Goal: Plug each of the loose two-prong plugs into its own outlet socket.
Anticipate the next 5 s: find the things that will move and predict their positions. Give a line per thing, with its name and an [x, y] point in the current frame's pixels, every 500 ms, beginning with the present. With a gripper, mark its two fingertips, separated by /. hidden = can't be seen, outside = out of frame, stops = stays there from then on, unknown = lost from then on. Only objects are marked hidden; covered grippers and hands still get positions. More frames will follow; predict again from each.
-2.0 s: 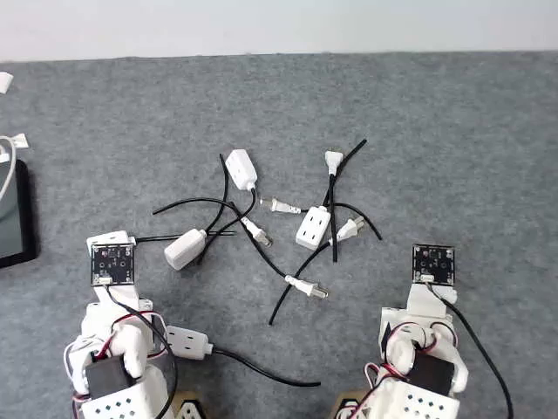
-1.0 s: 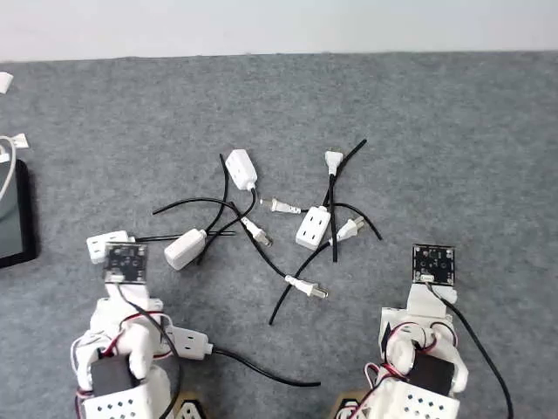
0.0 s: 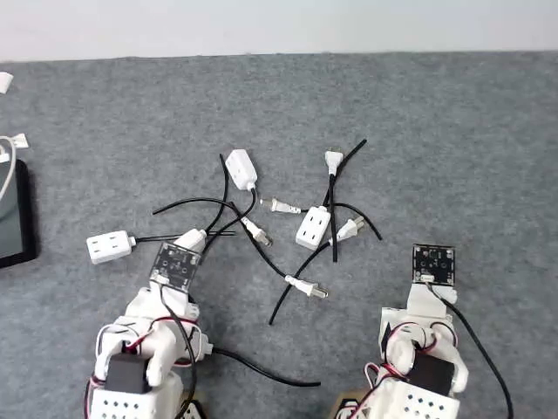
white outlet socket with black cord: [187, 344] [187, 344] [187, 344] [187, 344] [187, 344] [187, 344] [188, 344] [196, 337] [224, 304] [234, 281] [226, 291]
left gripper: [163, 310]/[172, 312] [163, 294]/[176, 300] [163, 277]/[180, 288] [171, 298]/[173, 322] [180, 321]/[170, 358] [180, 326]/[175, 365] [180, 328]/[178, 360] [187, 323]/[185, 351] [217, 292]/[222, 317] [220, 281]/[248, 291] [212, 293]/[244, 300]

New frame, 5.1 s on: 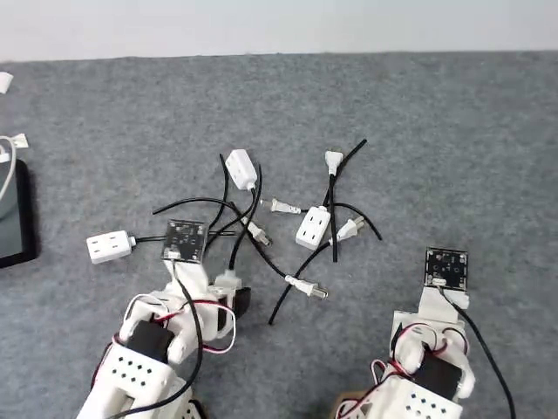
left gripper: [211, 296]/[243, 302] [204, 291]/[249, 291] [170, 293]/[213, 284] [148, 295]/[188, 279] [144, 295]/[184, 278] stops
right gripper: [425, 325]/[414, 323] [425, 321]/[415, 319] [380, 309]/[370, 312] [330, 284]/[321, 291] [301, 261]/[291, 271] [308, 271]/[294, 283] [307, 280]/[289, 295] [305, 279]/[286, 295] [303, 277]/[283, 294] stops

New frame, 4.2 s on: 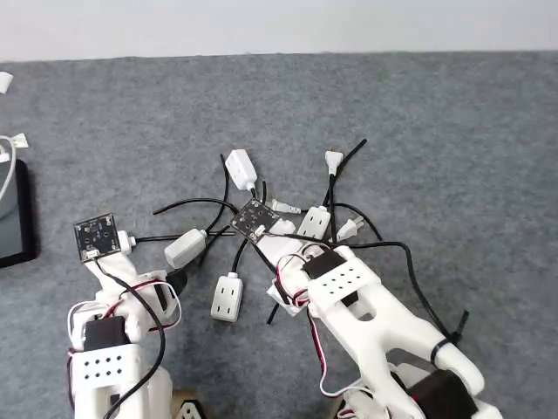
white two-prong plug with black cord: [305, 286] [301, 287] [298, 288] [295, 288] hidden hidden [274, 250] [315, 258] [395, 288] [441, 298] [458, 297]
left gripper: [144, 294]/[184, 277] [144, 294]/[184, 277] [144, 294]/[184, 277] [144, 294]/[184, 277] [144, 299]/[179, 290] [144, 301]/[176, 298] [150, 299]/[180, 298] [155, 291]/[182, 294] stops
right gripper: [302, 277]/[282, 294] [300, 278]/[283, 294] [299, 279]/[284, 293] [297, 279]/[284, 292] [292, 267]/[279, 280] [289, 259]/[276, 272] [280, 247]/[266, 261] [324, 256]/[308, 265] [404, 284]/[387, 288] [448, 293]/[432, 300] [465, 292]/[449, 300]

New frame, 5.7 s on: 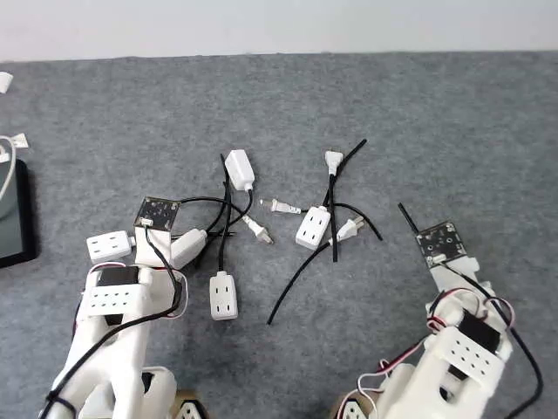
white two-prong plug with black cord: [459, 298] [458, 296] [458, 297] [440, 291] [373, 268] [306, 245] [256, 232] [250, 246] [244, 259] [236, 268] [235, 270]
left gripper: [154, 288]/[180, 292] [154, 289]/[180, 292] [154, 289]/[180, 292] [155, 289]/[181, 294] [157, 290]/[182, 298] [160, 291]/[184, 302] [161, 293]/[184, 307] [159, 300]/[183, 314] [158, 306]/[182, 321] [149, 309]/[175, 316] [125, 289]/[154, 282]
right gripper: [465, 292]/[450, 301] [464, 290]/[449, 300] [464, 291]/[449, 300] [446, 285]/[432, 295] [381, 264]/[367, 275] [316, 243]/[302, 255] [266, 230]/[252, 244] [259, 243]/[245, 254] [253, 255]/[238, 265] [245, 265]/[228, 271] [243, 268]/[227, 271]

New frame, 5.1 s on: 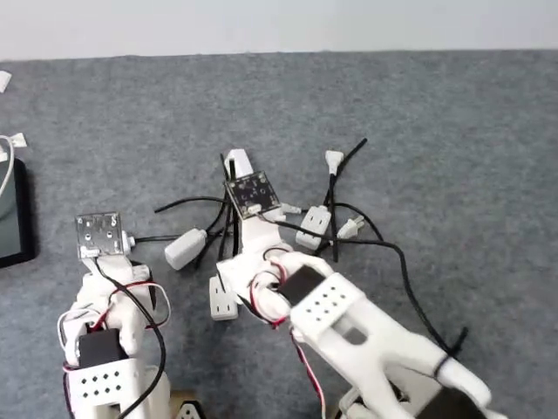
white outlet socket with black cord: [223, 295] [218, 297] [218, 297] [218, 297] [218, 297] [218, 297] [218, 297] [218, 297] [219, 297] [232, 288] [254, 271]
white two-prong plug with black cord: [235, 270] [224, 258] [224, 261] [218, 264] [220, 264] [269, 255] [318, 245] [338, 242] [338, 242] [359, 257] [393, 281]
left gripper: [121, 285]/[151, 277] [119, 284]/[147, 271] [119, 284]/[147, 271] [119, 284]/[147, 271] [119, 284]/[147, 271] [152, 282]/[183, 274] [184, 280]/[219, 277] [199, 283]/[235, 282] [204, 291]/[239, 291] [220, 283]/[251, 285] [241, 265]/[271, 267]
right gripper: [243, 268]/[227, 271] [233, 257]/[216, 260] [233, 259]/[216, 263] [227, 261]/[210, 264] [228, 261]/[212, 264] [278, 252]/[261, 253] [327, 244]/[311, 242] [347, 240]/[330, 237] [347, 240]/[330, 237] [368, 254]/[351, 251] [403, 278]/[386, 274]

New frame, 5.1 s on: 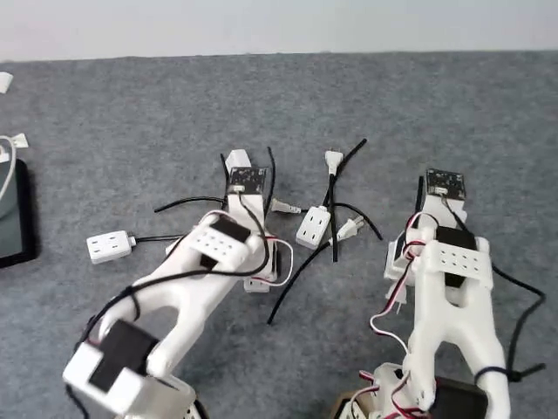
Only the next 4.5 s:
white two-prong plug with black cord: [400, 286] [400, 288] [432, 294] [472, 301] [483, 304] [483, 304] [482, 303] [481, 303] [479, 301] [475, 295]
left gripper: [246, 261]/[275, 264] [249, 259]/[291, 259] [226, 264]/[275, 264] [204, 269]/[254, 269] [205, 268]/[255, 267] [205, 268]/[255, 267] [205, 269]/[255, 268] [205, 270]/[255, 269] stops
right gripper: [410, 283]/[393, 278] [410, 285]/[393, 280] [441, 291]/[425, 287] [480, 299]/[464, 296] [492, 301]/[475, 298] [492, 301]/[475, 298] [491, 301]/[474, 297] [491, 300]/[472, 297] [491, 292]/[471, 287] [493, 272]/[469, 263]

